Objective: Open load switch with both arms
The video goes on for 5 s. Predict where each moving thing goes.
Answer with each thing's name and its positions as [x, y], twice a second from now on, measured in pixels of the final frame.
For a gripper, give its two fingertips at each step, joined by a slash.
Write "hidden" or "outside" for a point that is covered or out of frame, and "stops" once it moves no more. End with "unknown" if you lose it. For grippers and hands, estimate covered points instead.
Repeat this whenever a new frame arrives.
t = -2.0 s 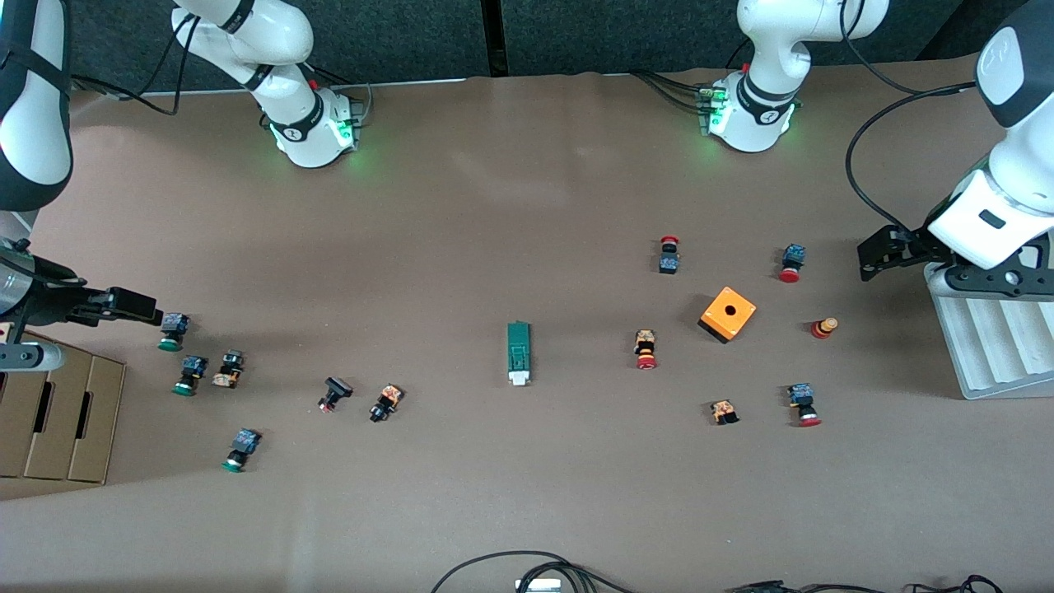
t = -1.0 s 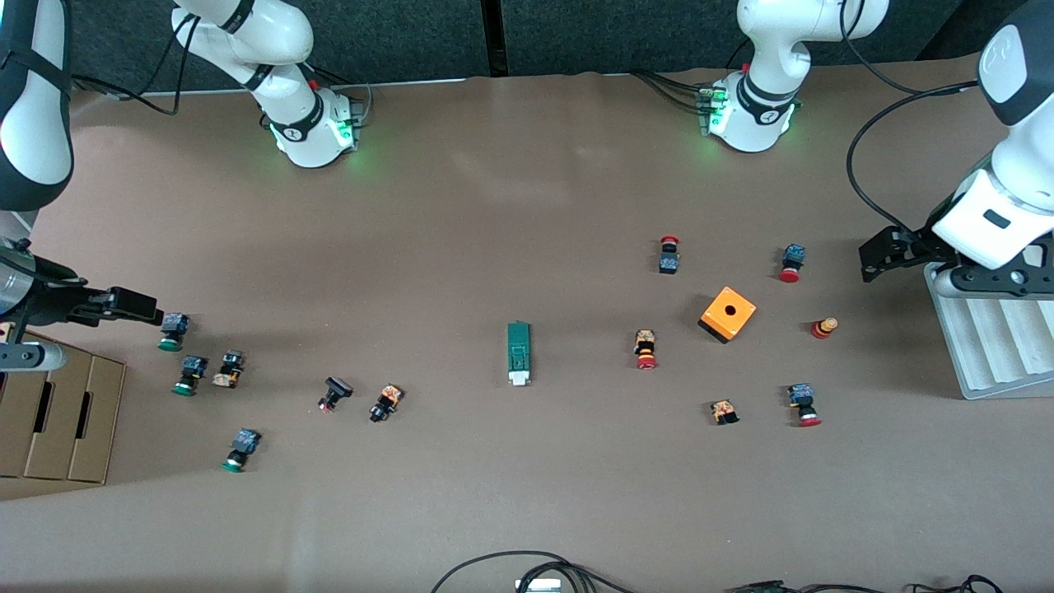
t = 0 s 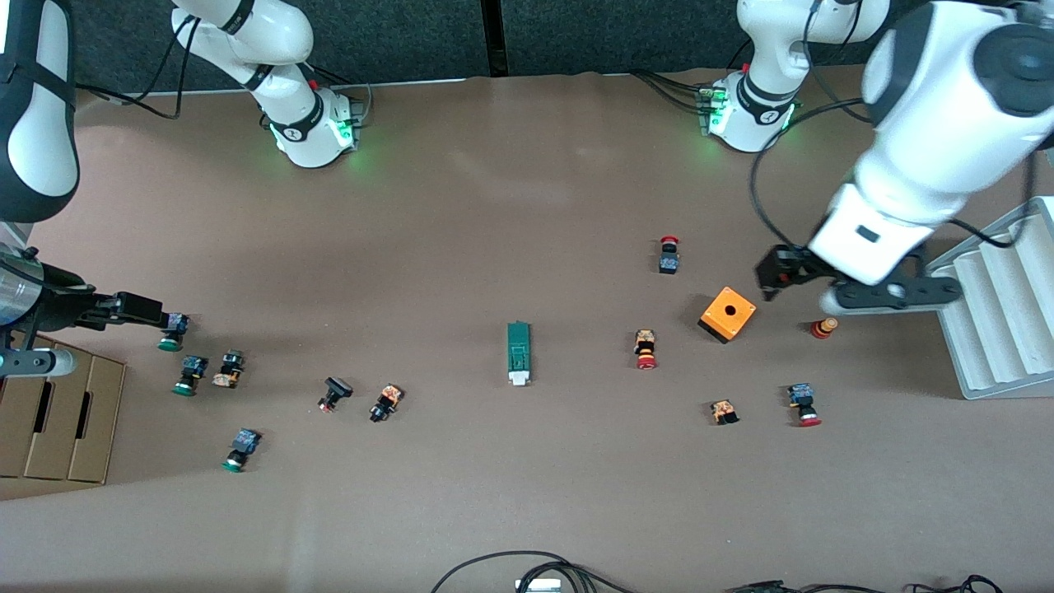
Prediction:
robot's left gripper: [766, 296]/[828, 292] [641, 300]/[698, 289] [550, 318]/[605, 306] [509, 336]/[558, 329] [497, 338]/[542, 332] [497, 343]/[538, 340] [494, 341]/[532, 338] [497, 341]/[534, 338] [502, 338]/[534, 335] stops
robot's right gripper: [107, 324]/[165, 323] [106, 326]/[163, 323] [110, 329]/[167, 325] [119, 332]/[175, 327] [140, 344]/[194, 331] [164, 370]/[207, 337] [216, 389]/[256, 350] [241, 395]/[277, 353] [307, 400]/[335, 356] [406, 401]/[426, 355] [445, 408]/[459, 363]

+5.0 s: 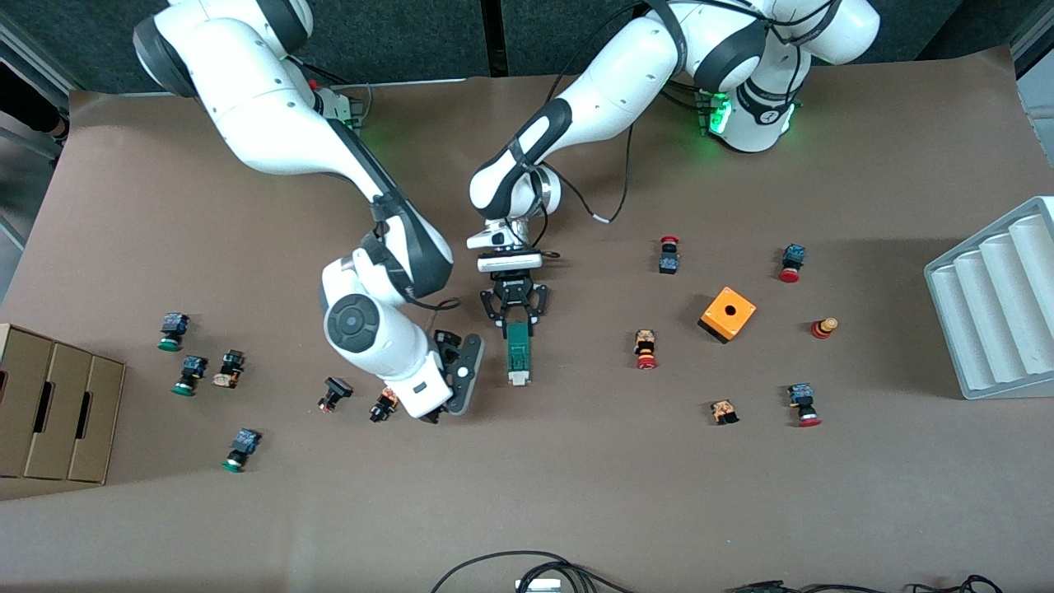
robot's right gripper: [444, 408]/[458, 362] [480, 410]/[489, 366] [501, 397]/[507, 354] [508, 396]/[513, 359] [515, 393]/[519, 359] stops

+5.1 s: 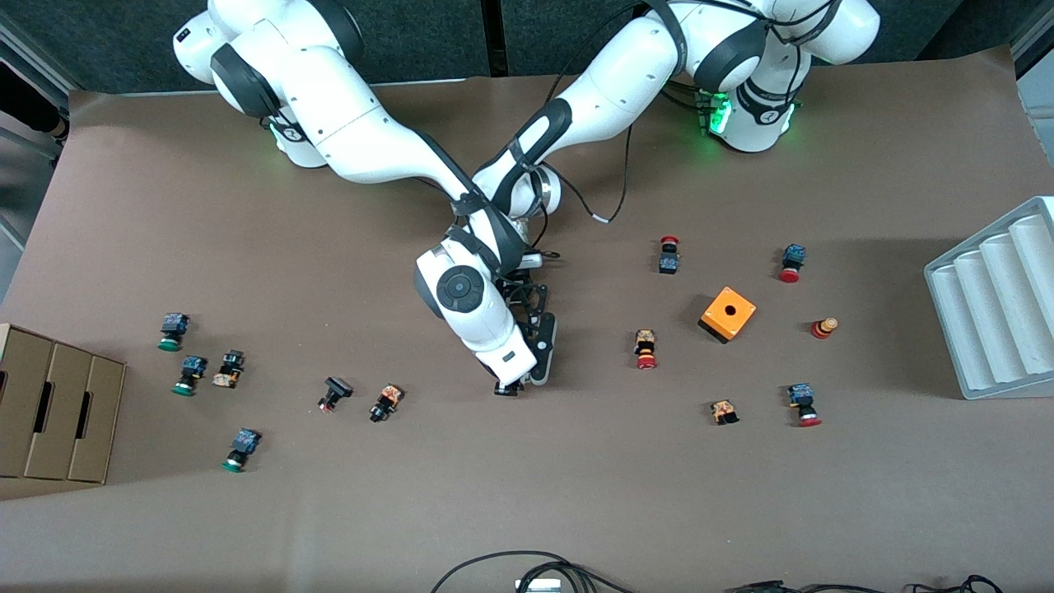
robot's right gripper: [518, 388]/[523, 366] [516, 386]/[521, 363] [515, 383]/[520, 361] [515, 381]/[519, 359] [514, 377]/[518, 354] [512, 373]/[516, 350] [511, 366]/[514, 344] [510, 363]/[514, 341] [510, 360]/[514, 337] [518, 352]/[523, 330] [517, 351]/[524, 329]

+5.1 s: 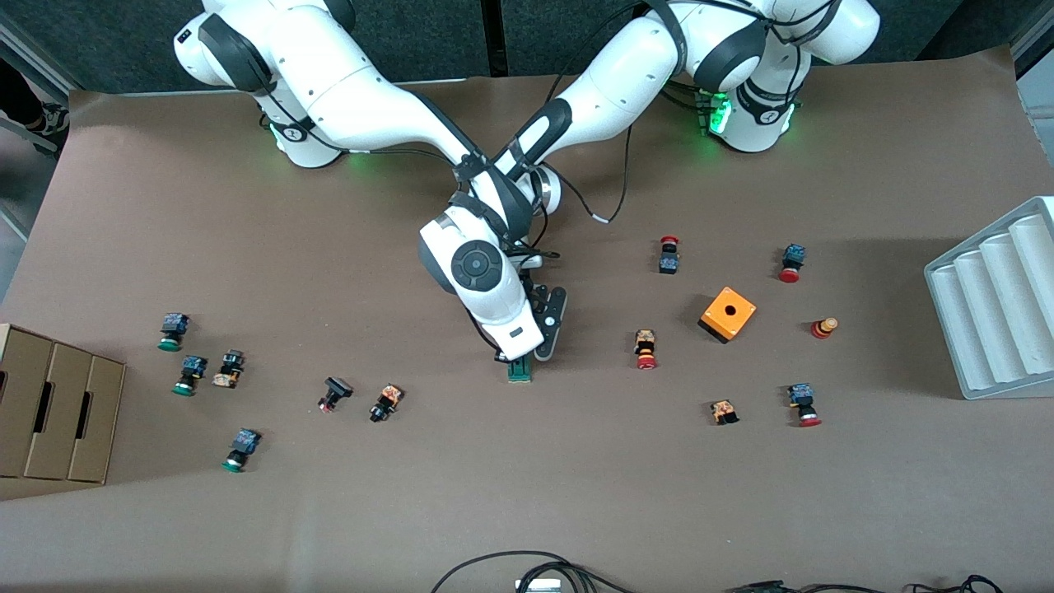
robot's right gripper: [517, 351]/[523, 329] [516, 348]/[522, 327] [517, 342]/[524, 321] [517, 340]/[524, 320] [516, 339]/[524, 319] [517, 339]/[525, 319] [517, 340]/[525, 321] [516, 344]/[527, 319] [505, 342]/[524, 301] [479, 332]/[514, 296] [365, 355]/[415, 327]

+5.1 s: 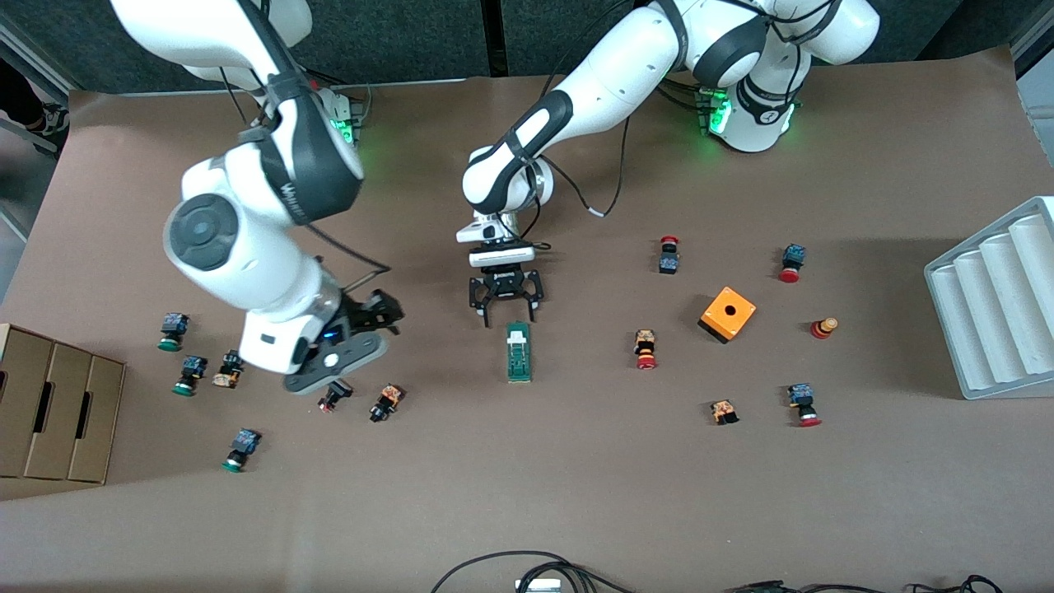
robot's left gripper: [490, 329]/[531, 323] [494, 317]/[534, 311] [505, 301]/[541, 299] [536, 301]/[573, 312] [573, 307]/[618, 330] [663, 301]/[720, 320] [752, 294]/[817, 304] [837, 303]/[906, 310] [854, 288]/[926, 291] [867, 270]/[934, 268] [870, 270]/[937, 266]
robot's right gripper: [341, 358]/[392, 332] [228, 365]/[282, 352] [187, 358]/[242, 349] [111, 349]/[167, 348] [122, 349]/[179, 346] [109, 352]/[165, 355] [88, 332]/[147, 334] [97, 324]/[156, 324] [101, 316]/[159, 315] [101, 315]/[159, 315] [92, 300]/[152, 299]

